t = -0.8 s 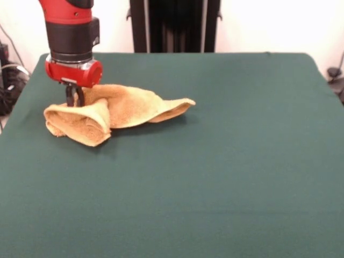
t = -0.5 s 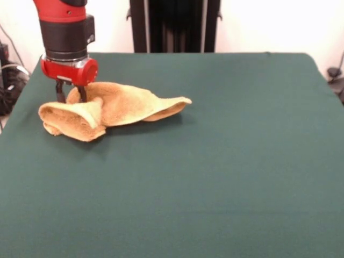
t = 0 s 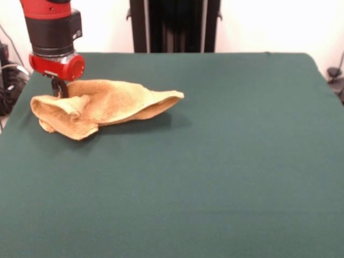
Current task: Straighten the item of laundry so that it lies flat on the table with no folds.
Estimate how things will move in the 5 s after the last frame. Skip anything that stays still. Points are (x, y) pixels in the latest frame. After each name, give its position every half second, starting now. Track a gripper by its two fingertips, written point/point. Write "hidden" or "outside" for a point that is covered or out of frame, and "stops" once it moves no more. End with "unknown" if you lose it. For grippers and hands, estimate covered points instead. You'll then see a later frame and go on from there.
orange towel: (100, 105) (100, 105) (101, 106) (101, 106) (101, 106) (101, 106) (101, 106) (100, 106) (98, 102) (95, 98) (99, 102)
gripper: (65, 103)/(65, 103) (65, 102)/(65, 102) (72, 102)/(58, 97) (66, 94)/(50, 88) (57, 69)/(41, 62) (68, 78)/(50, 71) (94, 96)/(74, 88) (95, 107)/(77, 97) (65, 92)/(53, 76) (45, 53)/(39, 34) (23, 64)/(18, 47)

